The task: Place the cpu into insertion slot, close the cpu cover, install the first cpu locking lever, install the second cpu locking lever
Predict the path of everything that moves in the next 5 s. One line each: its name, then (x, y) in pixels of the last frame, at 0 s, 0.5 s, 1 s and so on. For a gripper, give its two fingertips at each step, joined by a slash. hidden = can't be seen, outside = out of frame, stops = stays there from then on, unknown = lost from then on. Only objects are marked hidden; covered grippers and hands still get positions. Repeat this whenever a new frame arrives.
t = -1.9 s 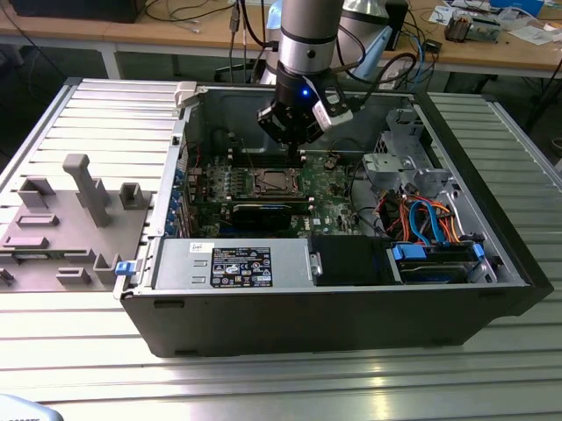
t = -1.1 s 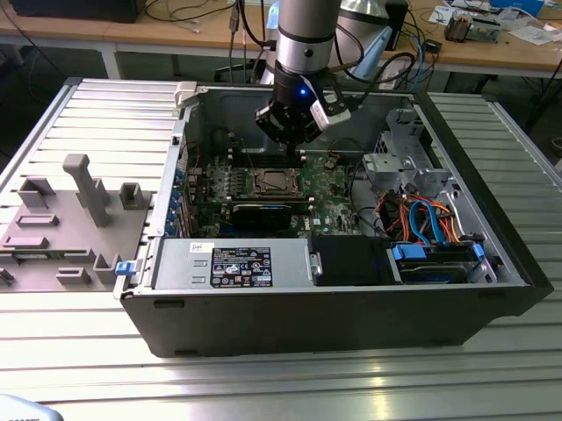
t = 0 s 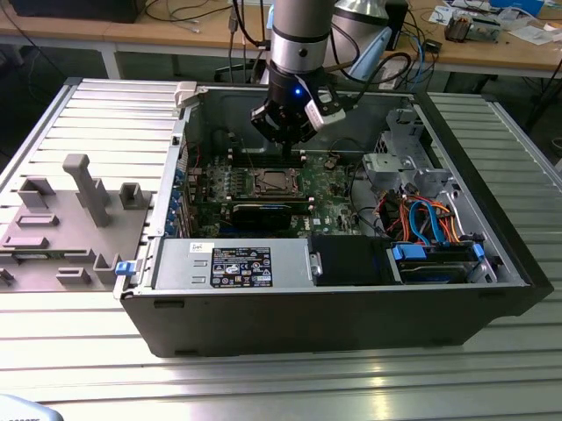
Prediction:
gripper: (285, 158)/(285, 158) (275, 157)/(275, 157) (268, 157)/(268, 157) (267, 157)/(267, 157) (266, 157)/(265, 157) (264, 157)/(264, 157) (263, 157)/(263, 157) (262, 156)/(262, 156) (260, 156)/(260, 156) stops

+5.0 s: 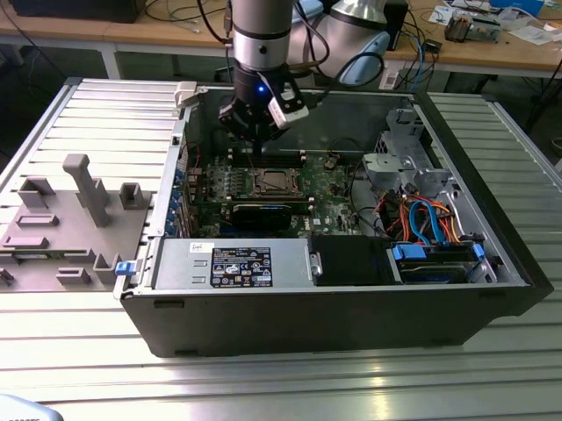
gripper: (257, 156)/(257, 156) (256, 156)/(256, 156) (255, 155)/(255, 155) (254, 155)/(254, 155) (251, 154)/(251, 154) (248, 154)/(247, 154) (245, 154)/(245, 154) (243, 154)/(242, 154) (240, 154)/(239, 154) stops

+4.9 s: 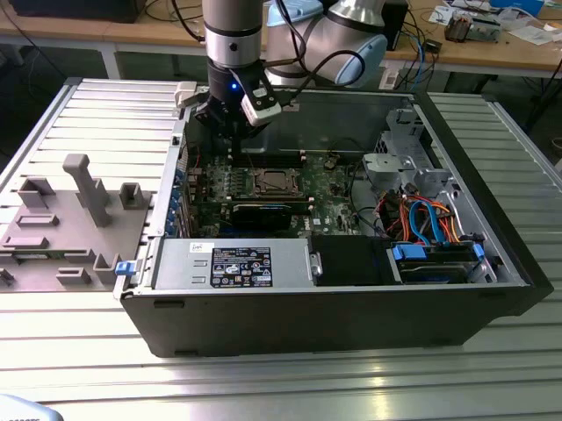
gripper: (237, 154)/(236, 154) (234, 154)/(234, 154) (232, 154)/(232, 154) (232, 148)/(232, 148) (235, 146)/(235, 146) (238, 146)/(238, 146) (241, 146)/(240, 146) (243, 146)/(243, 146) stops

